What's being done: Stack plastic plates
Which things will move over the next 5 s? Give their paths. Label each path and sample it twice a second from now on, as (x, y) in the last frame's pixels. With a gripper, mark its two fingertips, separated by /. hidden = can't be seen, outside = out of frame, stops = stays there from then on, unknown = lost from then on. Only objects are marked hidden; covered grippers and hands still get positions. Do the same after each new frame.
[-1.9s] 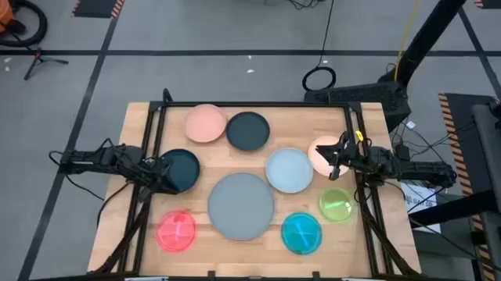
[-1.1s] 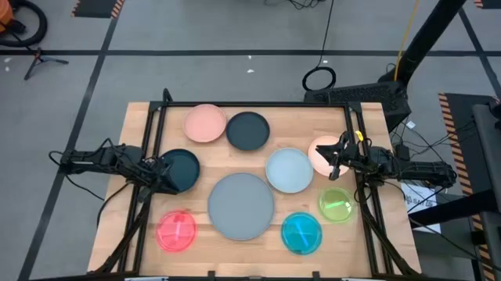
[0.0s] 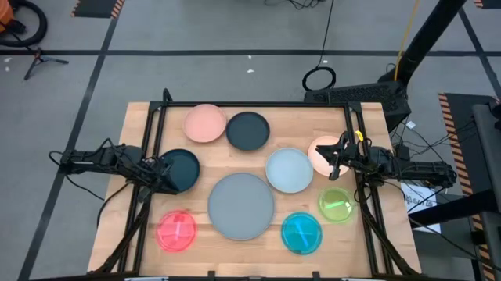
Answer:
robot's left gripper: (179, 192)/(177, 195) (179, 192)/(177, 195) (169, 148)/(168, 152) (166, 146)/(165, 150) (198, 151)/(197, 155) (219, 160)/(219, 164) (225, 153)/(226, 156) (214, 143)/(216, 145) (201, 129)/(203, 131) (203, 134)/(205, 137) (205, 133)/(205, 133)
robot's right gripper: (315, 150)/(316, 148) (315, 150)/(316, 148) (315, 150)/(316, 148) (323, 141)/(324, 140) (317, 129)/(318, 127) (314, 131)/(315, 130) stops

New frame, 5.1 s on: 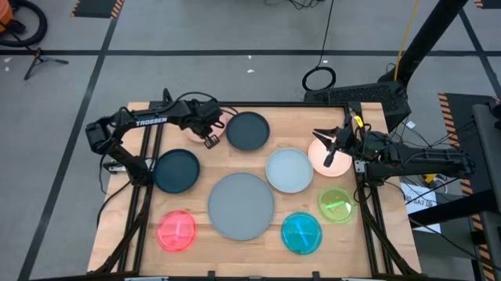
pink plate: (205, 123) (205, 123) (205, 123) (205, 123) (205, 122) (205, 122) (204, 122) (204, 121) (206, 118) (220, 145) (234, 176)
robot's left gripper: (207, 131)/(208, 132) (209, 129)/(212, 136) (214, 131)/(216, 139) (211, 134)/(213, 141) (209, 136)/(211, 143) (209, 134)/(211, 141) (208, 138)/(211, 144) (208, 138)/(209, 139) (210, 133)/(210, 133) (223, 162)/(223, 163) (234, 199)/(234, 200)

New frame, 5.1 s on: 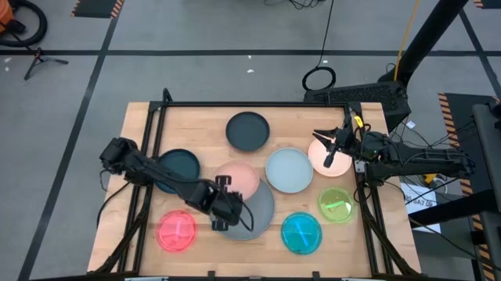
pink plate: (236, 182) (238, 192) (240, 197) (239, 199) stops
robot's left gripper: (232, 203)/(232, 203) (234, 211)/(234, 213) (237, 216)/(237, 217) (237, 215)/(237, 220) (240, 207)/(240, 214) (244, 199)/(244, 206) (244, 200)/(244, 206) (234, 171)/(235, 177) (243, 140)/(243, 146) (247, 143)/(248, 148) (248, 147)/(248, 153)

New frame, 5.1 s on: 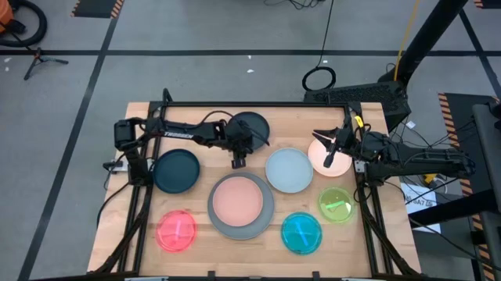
dark charcoal plate: (247, 131) (247, 131) (247, 131) (245, 129) (247, 130) (246, 166) (241, 187) (238, 193) (238, 193) (239, 188) (239, 188)
robot's left gripper: (247, 145)/(248, 153) (246, 145)/(247, 155) (245, 146)/(246, 156) (246, 148)/(246, 150) (250, 149)/(250, 149) (244, 186)/(244, 186) (236, 208)/(236, 208) (235, 212)/(235, 213) (235, 208)/(234, 213) (230, 203)/(229, 208) (232, 199)/(231, 203)
robot's right gripper: (314, 132)/(314, 130) (314, 132)/(314, 131) (314, 133)/(315, 131) (314, 133)/(315, 131) (314, 133)/(314, 131) (313, 133)/(314, 131) (313, 133)/(314, 131) (313, 138)/(314, 136) (307, 145)/(308, 144) (298, 155)/(299, 154) (292, 157)/(293, 156)

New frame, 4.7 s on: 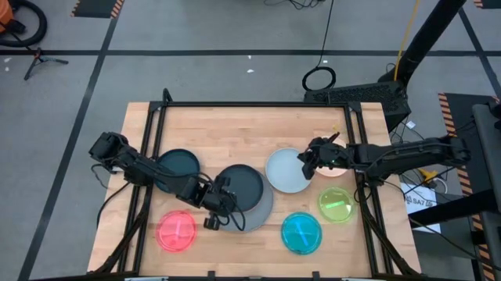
robot's left gripper: (230, 203)/(229, 208) (233, 192)/(232, 196) (237, 168)/(236, 173) (235, 146)/(234, 150) (235, 123)/(236, 128) (236, 121)/(236, 126) (235, 123)/(236, 127) stops
robot's right gripper: (297, 156)/(298, 155) (286, 158)/(287, 157) (277, 156)/(277, 155) (274, 151)/(275, 150) (300, 145)/(302, 144) (310, 143)/(313, 142) (313, 144)/(320, 143) (309, 140)/(316, 139) (305, 140)/(312, 138) (294, 142)/(300, 139) (291, 142)/(297, 138)

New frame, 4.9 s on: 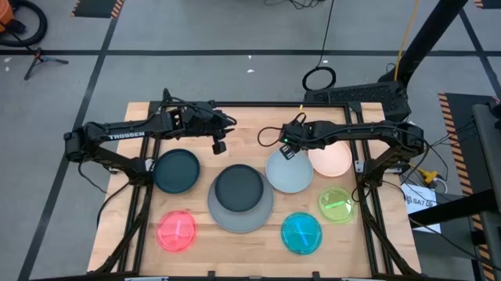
pale peach plate: (330, 156) (330, 156) (330, 156) (330, 157) (331, 153) (323, 133) (303, 119) (263, 140) (253, 160) (243, 180) (239, 188)
robot's left gripper: (233, 125)/(234, 129) (233, 125)/(234, 129) (232, 126)/(233, 130) (232, 126)/(233, 130) (232, 126)/(233, 130) (233, 126)/(234, 130) (230, 139)/(231, 144) (209, 150)/(210, 154) (201, 156)/(203, 160) (201, 157)/(204, 161) (206, 168)/(209, 171)
robot's right gripper: (292, 142)/(298, 138) (300, 141)/(307, 139) (310, 140)/(318, 140) (306, 142)/(314, 142) (308, 142)/(312, 143) (304, 137)/(305, 137) (286, 123)/(286, 123) (253, 167)/(253, 167) (244, 203)/(244, 203) (247, 210)/(245, 206) (264, 187)/(261, 180)

